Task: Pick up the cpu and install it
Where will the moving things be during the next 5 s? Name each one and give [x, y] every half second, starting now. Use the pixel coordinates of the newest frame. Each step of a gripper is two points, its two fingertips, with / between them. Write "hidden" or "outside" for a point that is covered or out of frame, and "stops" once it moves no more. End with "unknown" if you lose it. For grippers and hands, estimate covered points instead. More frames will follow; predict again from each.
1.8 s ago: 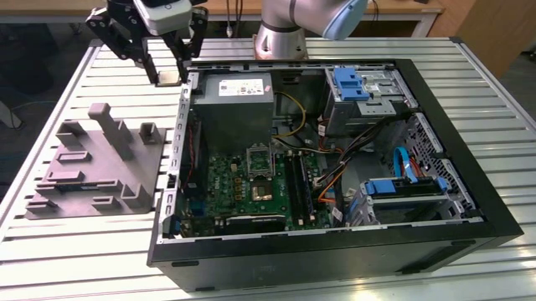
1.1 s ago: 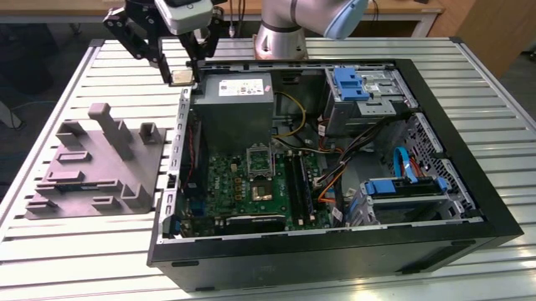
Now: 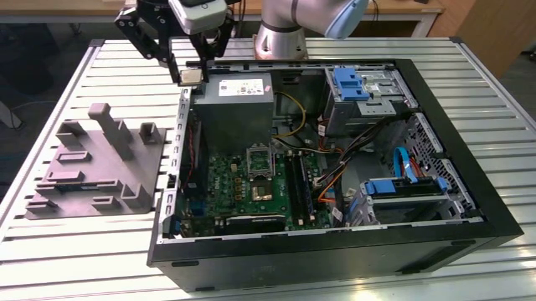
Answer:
square silver CPU chip: [191, 77] [195, 77] [198, 77] [203, 76] [207, 76] [212, 76] [216, 76] [220, 76] [225, 76] [229, 76] [234, 76]
gripper: [207, 82]/[181, 83] [210, 82]/[184, 83] [213, 82]/[188, 83] [217, 82]/[192, 83] [221, 82]/[195, 83] [226, 81]/[201, 82] [230, 81]/[205, 82] [235, 81]/[210, 82] [240, 81]/[215, 82] [243, 81]/[218, 82] [248, 80]/[223, 81]

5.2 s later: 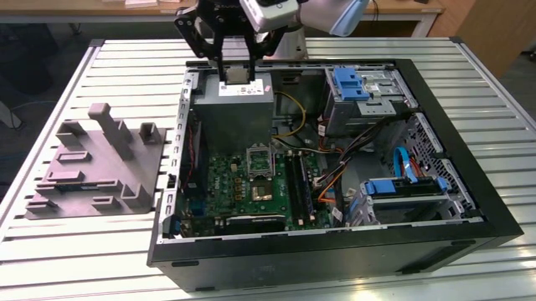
square silver CPU chip: [237, 76] [250, 76] [262, 76] [273, 75] [274, 75] [274, 75] [275, 77] [275, 83] [276, 93] [276, 103] [276, 108]
gripper: [252, 80]/[226, 81] [262, 80]/[237, 81] [275, 79]/[250, 80] [286, 79]/[262, 80] [287, 79]/[262, 80] [288, 79]/[263, 80] [288, 79]/[263, 80] [288, 83]/[264, 84] [289, 95]/[264, 96] [290, 106]/[264, 107] [290, 115]/[264, 116]

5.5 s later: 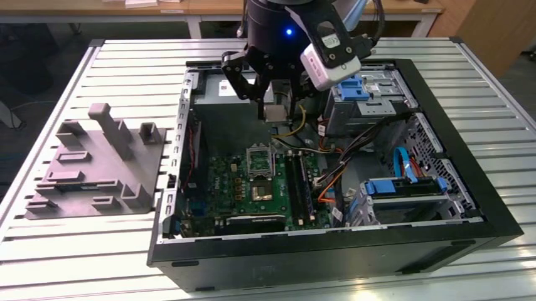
square silver CPU chip: [276, 114] [276, 114] [276, 117] [276, 121] [276, 121] [275, 123] [273, 127] [272, 130] [270, 134] [269, 139] [269, 146]
gripper: [290, 117]/[264, 118] [290, 117]/[264, 118] [290, 119]/[265, 120] [290, 125]/[265, 126] [290, 125]/[265, 126] [290, 125]/[265, 126] [290, 127]/[265, 129] [287, 131]/[263, 133] [284, 135]/[260, 137] [283, 142]/[259, 144] [283, 150]/[260, 152]

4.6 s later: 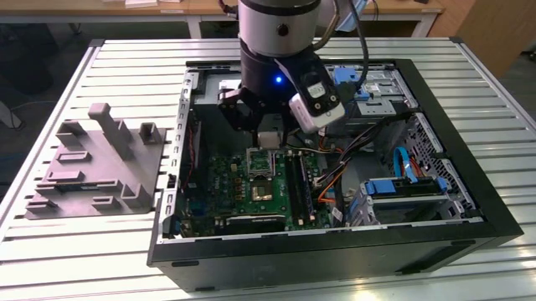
square silver CPU chip: [269, 140] [269, 147] [269, 151] [269, 155] [268, 158] [268, 161] [268, 164] [268, 167] [267, 171] stops
gripper: [283, 144]/[259, 146] [283, 151]/[260, 152] [283, 154]/[260, 156] [283, 158]/[260, 159] [282, 161]/[260, 162] [282, 164]/[260, 165] [282, 167]/[260, 168] [282, 170]/[260, 171] [282, 173]/[260, 175] [282, 176]/[260, 177] [280, 178]/[259, 179]

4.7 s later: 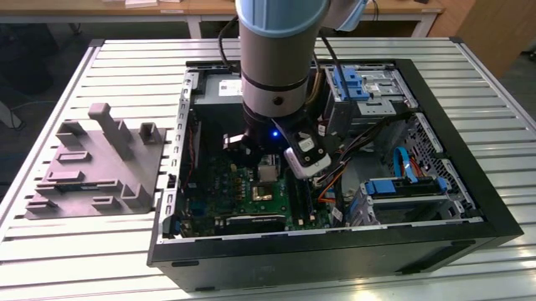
square silver CPU chip: [267, 173] [266, 176] [265, 178] [265, 181] [264, 182] [263, 184] [262, 186] stops
gripper: [282, 176]/[260, 177] [278, 179]/[257, 180] [278, 181]/[257, 183] [278, 183]/[257, 185] [278, 185]/[257, 186] [277, 186]/[256, 188] [276, 188]/[256, 190] stops

